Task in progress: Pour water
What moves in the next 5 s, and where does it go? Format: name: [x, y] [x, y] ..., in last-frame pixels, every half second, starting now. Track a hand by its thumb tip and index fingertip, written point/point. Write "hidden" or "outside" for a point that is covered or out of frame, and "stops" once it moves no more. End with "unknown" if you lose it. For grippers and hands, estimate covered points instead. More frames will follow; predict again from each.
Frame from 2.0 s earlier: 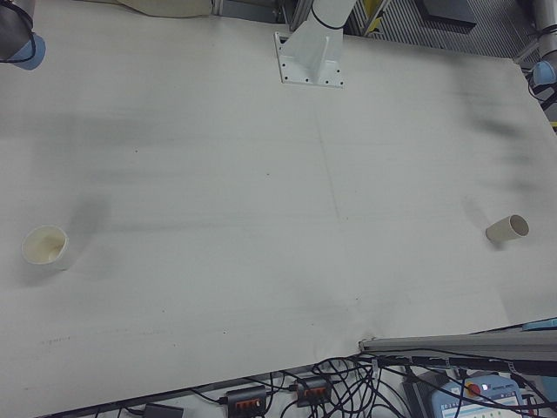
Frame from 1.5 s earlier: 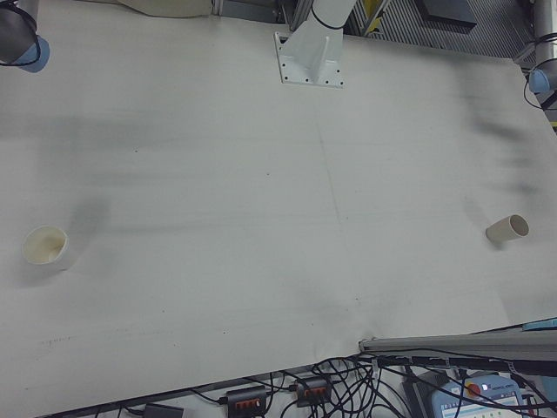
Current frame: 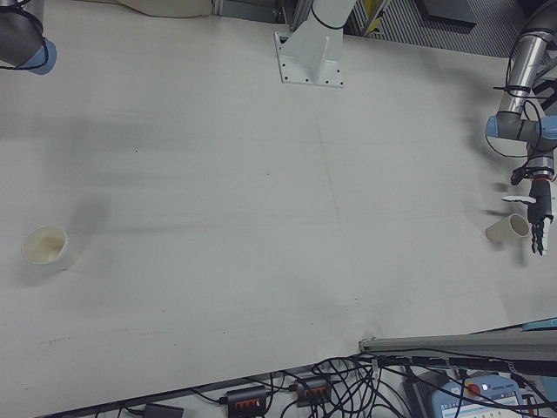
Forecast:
beige cup: [507, 229] [507, 228] [507, 227] [506, 228] [506, 229] [506, 229] [507, 229] [508, 228] [515, 223] [528, 216] [548, 211]
right robot hand: [502, 199]/[545, 255] [493, 199]/[534, 257] [484, 200]/[524, 258] [482, 202]/[521, 261] [481, 205]/[521, 264] [483, 209]/[519, 262] [485, 215]/[513, 253] [488, 220]/[507, 244] [496, 219]/[512, 236] [512, 210]/[528, 229] [537, 203]/[555, 226]

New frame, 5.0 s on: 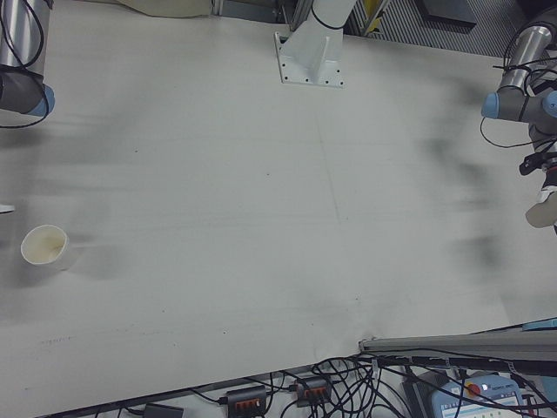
white paper cup: [48, 247] [50, 249] [50, 249] [52, 249] [54, 243] [55, 234] [82, 218] [164, 190] [238, 170] [291, 170] [326, 180]
beige cup: [547, 211] [554, 212] hidden hidden hidden hidden hidden hidden [458, 212] [415, 204] [384, 203]
left robot hand: [15, 208]/[0, 296] [56, 220]/[0, 305] [70, 215]/[7, 307] [84, 215]/[21, 309] [83, 215]/[38, 296] [69, 211]/[55, 272] [83, 199]/[91, 249] [155, 173]/[168, 227] [222, 155]/[240, 210] [276, 159]/[294, 207] [318, 169]/[334, 207]
right robot hand: [536, 203]/[555, 226] [552, 201]/[555, 226] outside outside outside outside outside outside [439, 203]/[449, 225] [397, 194]/[403, 217] [369, 189]/[371, 216]

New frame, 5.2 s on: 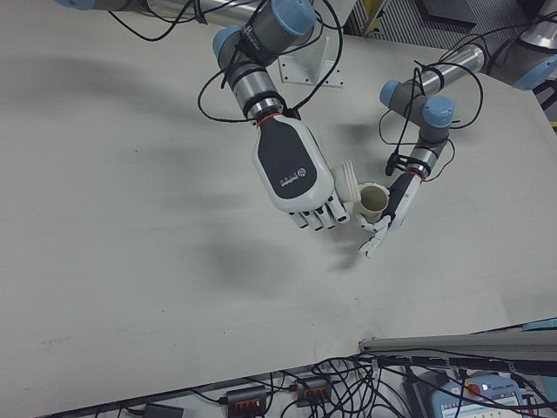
white paper cup: [341, 185] [346, 190] [293, 188] [159, 178] [44, 169] hidden hidden hidden hidden hidden hidden
beige cup: [371, 202] [371, 200] [388, 203] [429, 211] [465, 219] [482, 221] [498, 223] [497, 229] [486, 237] [476, 245] [475, 246]
left robot hand: [336, 174]/[351, 207] [341, 179]/[353, 211] [290, 174]/[298, 211] [159, 156]/[163, 206] [47, 141]/[47, 202] outside outside outside outside outside outside
right robot hand: [357, 187]/[358, 215] [357, 186]/[357, 214] [373, 189]/[375, 217] [412, 199]/[419, 225] [447, 208]/[459, 233] [464, 212]/[476, 234] [481, 217]/[493, 235] [486, 214]/[504, 242] [485, 208]/[512, 253] [485, 202]/[521, 264] [506, 200]/[538, 262]

